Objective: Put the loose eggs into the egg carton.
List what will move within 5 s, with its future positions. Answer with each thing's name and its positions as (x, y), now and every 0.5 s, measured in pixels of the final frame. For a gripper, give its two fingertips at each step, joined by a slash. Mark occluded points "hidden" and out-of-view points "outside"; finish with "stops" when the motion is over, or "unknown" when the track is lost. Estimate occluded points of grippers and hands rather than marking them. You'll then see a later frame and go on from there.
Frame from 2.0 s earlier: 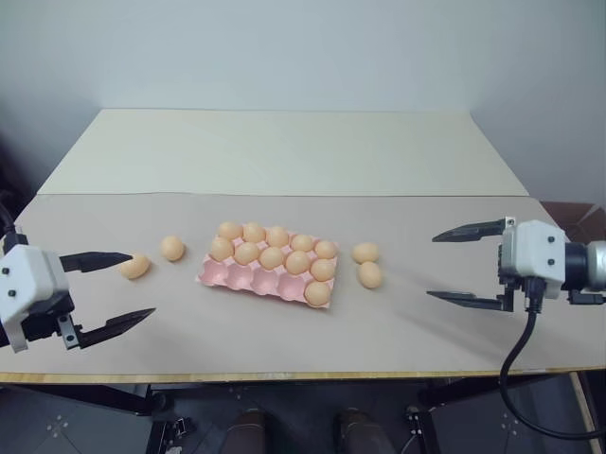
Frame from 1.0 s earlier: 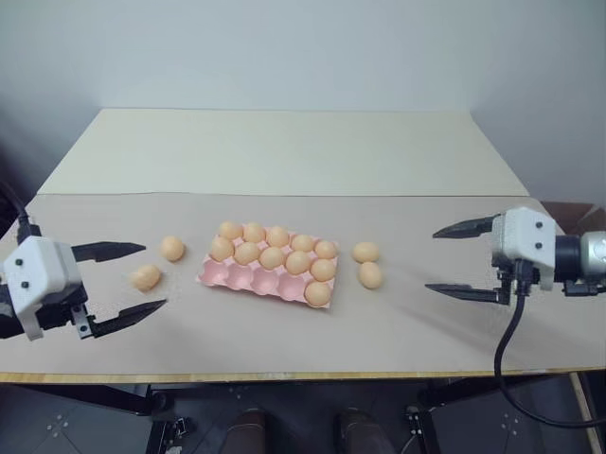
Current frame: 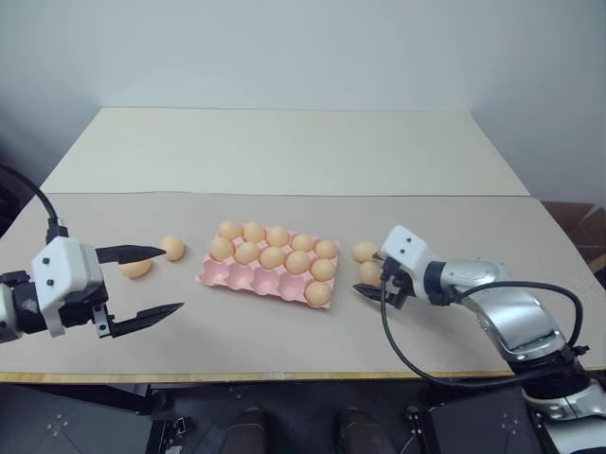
brown egg: (370, 275) (376, 278) (319, 265) (296, 270) (291, 283) stops
brown egg: (365, 253) (365, 253) hidden (365, 253) (365, 253) (365, 253) (365, 253) (365, 253) (364, 253) (361, 246) (333, 241)
left gripper: (167, 252)/(185, 304) (161, 257)/(179, 309) (155, 270)/(171, 321) (153, 274)/(169, 324) (153, 268)/(170, 319) (155, 263)/(173, 314) (158, 261)/(174, 312) (165, 255)/(181, 305) (177, 253)/(193, 303) (177, 261)/(193, 310) (163, 272)/(180, 321)
right gripper: (372, 256)/(352, 286) (380, 266)/(364, 288) (324, 253)/(308, 276) (301, 251)/(287, 280) (333, 236)/(314, 274) (396, 238)/(376, 278) (435, 249)/(416, 290) (413, 238)/(396, 275) (367, 233)/(354, 264) (359, 232)/(346, 256) (332, 229)/(318, 249)

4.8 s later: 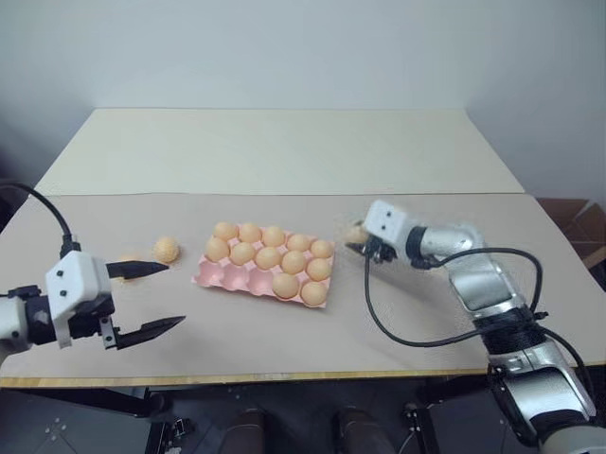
brown egg: (359, 236) (295, 249) (266, 263) (264, 275) (263, 280) stops
brown egg: (130, 267) (132, 265) (134, 264) (134, 264) (134, 264) (134, 264) (134, 264) (134, 264) (130, 271) (143, 247) (205, 250)
left gripper: (169, 267)/(187, 316) (153, 280)/(170, 328) (145, 283)/(162, 331) (141, 282)/(161, 328) (127, 274)/(152, 315) (104, 262)/(138, 296) (92, 249)/(131, 275) (119, 246)/(151, 269) (126, 257)/(151, 273) (148, 233)/(167, 253) (211, 236)/(224, 257)
right gripper: (357, 224)/(345, 244) (295, 236)/(279, 258) (271, 243)/(255, 271) (279, 238)/(266, 279) (293, 241)/(282, 288) (312, 251)/(303, 299) (327, 260)/(319, 308) (331, 259)/(321, 305) (334, 255)/(321, 299) (337, 253)/(324, 298) (349, 243)/(331, 287)

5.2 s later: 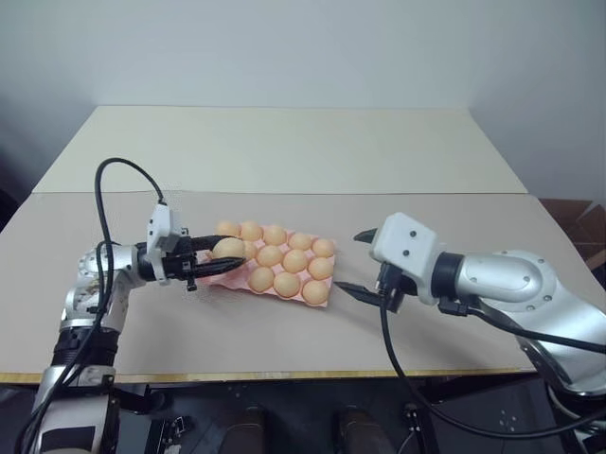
brown egg: (230, 251) (232, 271) (236, 275) stops
brown egg: hidden (171, 248) (171, 248) (171, 248) (171, 248) (171, 248) (169, 248) (173, 246) (196, 255) (210, 268) (210, 268)
left gripper: (236, 237)/(246, 259) (227, 235)/(237, 273) (148, 244)/(173, 278) (94, 246)/(135, 270) (117, 239)/(158, 255) (144, 228)/(182, 239) (161, 239)/(189, 249) (165, 239)/(189, 249) (193, 239)/(214, 260) (210, 231)/(230, 267) (171, 242)/(188, 287)

